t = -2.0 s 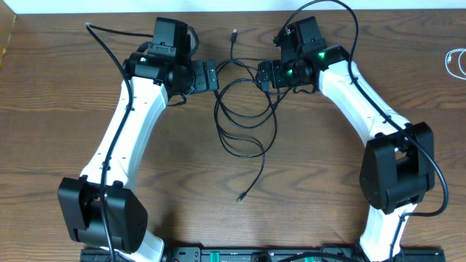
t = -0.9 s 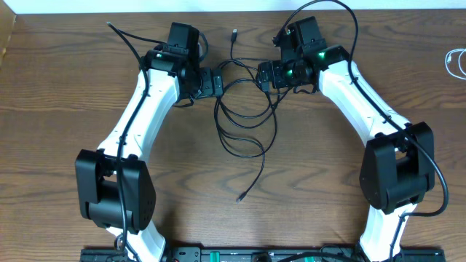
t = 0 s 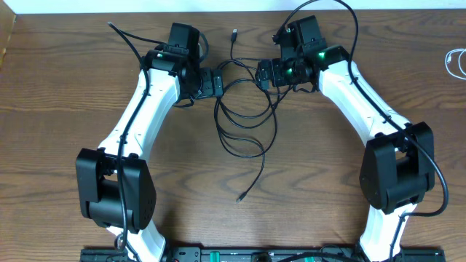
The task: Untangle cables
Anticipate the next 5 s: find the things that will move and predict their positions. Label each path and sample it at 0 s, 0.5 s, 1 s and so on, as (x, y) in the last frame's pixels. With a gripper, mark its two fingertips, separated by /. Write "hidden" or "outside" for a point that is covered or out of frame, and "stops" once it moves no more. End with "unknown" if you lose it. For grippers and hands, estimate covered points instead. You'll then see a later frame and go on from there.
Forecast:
robot's right gripper: (256, 77)/(286, 73) (256, 78)/(286, 74) (258, 80)/(288, 76) (262, 72)/(295, 66) (263, 71)/(295, 65) (263, 71)/(295, 65) (263, 71)/(295, 65) (261, 63)/(293, 57) (259, 57)/(291, 50) (260, 58)/(292, 50) (264, 76)/(295, 69)

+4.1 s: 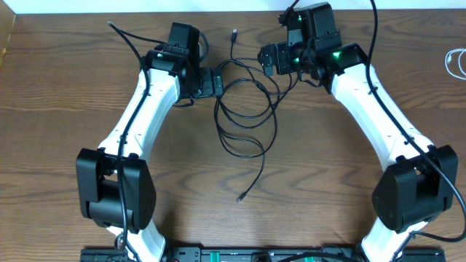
black cable with large plug: (253, 118) (253, 118) (253, 118) (255, 116) (258, 112) (264, 108) (275, 103) stops
thin black cable: (246, 98) (246, 98) (246, 98) (247, 95) (248, 87) (252, 82) (261, 83) stops
robot's left gripper: (188, 93)/(221, 89) (188, 91)/(221, 87) (187, 85)/(221, 82) (150, 79)/(183, 68) (150, 86)/(183, 74) (156, 86)/(188, 74) (156, 91)/(192, 77) (161, 91)/(196, 77) stops
robot's right gripper: (259, 57)/(291, 50) (260, 60)/(293, 52) (264, 76)/(296, 69) (270, 117)/(293, 114) (273, 131)/(273, 131) (278, 46)/(278, 46) (299, 34)/(299, 34) (300, 37)/(300, 37) stops

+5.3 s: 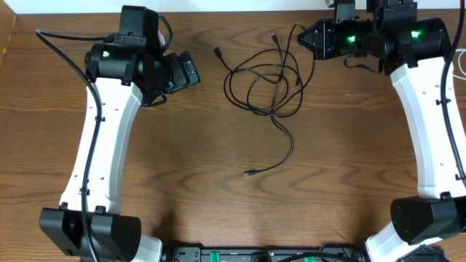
robot's left gripper: (161, 91)/(197, 76) (162, 90)/(197, 75) (162, 88)/(197, 73) (162, 88)/(197, 73) (162, 88)/(197, 73) (162, 88)/(197, 73) (162, 88)/(197, 73) (170, 86)/(206, 74) stops
robot's right gripper: (299, 38)/(299, 38) (301, 39)/(301, 39) (299, 52)/(299, 52) stops

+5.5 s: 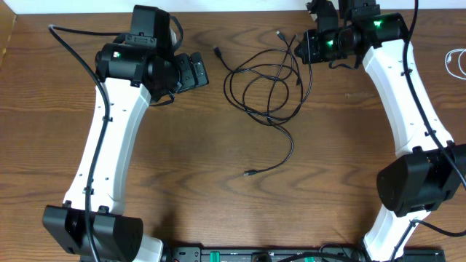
black cable with large plug: (275, 107) (275, 107) (275, 107) (275, 107) (275, 108) (280, 109) (287, 110) (291, 111) stops
robot's left gripper: (170, 87)/(206, 76) (170, 87)/(206, 76) (170, 86)/(206, 76) (180, 89)/(215, 80) (184, 86)/(218, 77) (211, 91)/(243, 86) (227, 97)/(247, 93) (221, 100)/(235, 95) (219, 98)/(232, 93) (221, 95)/(230, 91) (226, 98)/(227, 97)
robot's right gripper: (296, 52)/(296, 52) (297, 52)/(297, 52) (297, 52)/(297, 52) (297, 54)/(297, 54) (291, 63)/(291, 63) (292, 68)/(313, 66) (312, 55)/(333, 55) (310, 57)/(330, 57) stops

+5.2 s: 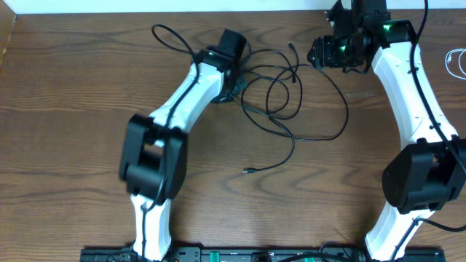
black cable with large plug: (291, 111) (287, 113) (267, 118) (254, 121) (254, 119) (280, 100) (365, 66) (397, 98) (396, 94) (395, 91) (397, 86)
thin black cable: (261, 84) (267, 83) (250, 84) (238, 85) (240, 82) (252, 77) (258, 74) (234, 89) stops
robot's left gripper: (229, 93)/(231, 92) (241, 69)/(243, 68) (234, 44)/(235, 44) (233, 44)/(234, 44) (233, 42)/(235, 42) (224, 38)/(226, 37) (194, 39)/(195, 39) (189, 42)/(190, 41) stops
robot's right gripper: (308, 57)/(327, 57) (297, 65)/(315, 62) (278, 101)/(297, 92) (265, 113)/(275, 97) (253, 114)/(258, 97) (334, 47)/(334, 47) outside outside outside (370, 40)/(403, 40) (326, 98)/(351, 89)

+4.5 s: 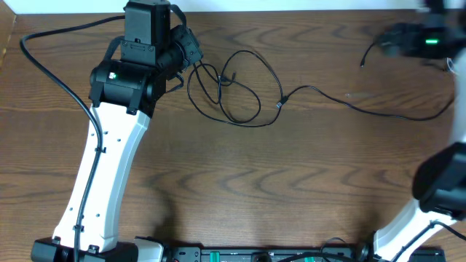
black cable with large plug: (395, 91) (397, 86) (397, 86) (397, 86) (402, 79) (419, 69) stops
robot's right gripper: (370, 40)/(403, 40) (326, 98)/(351, 89) (328, 100)/(343, 91) (332, 103)/(340, 98) (358, 79)/(358, 79) (462, 40)/outside (387, 17)/(413, 29) (341, 18)/(368, 25) (337, 19)/(365, 25) stops

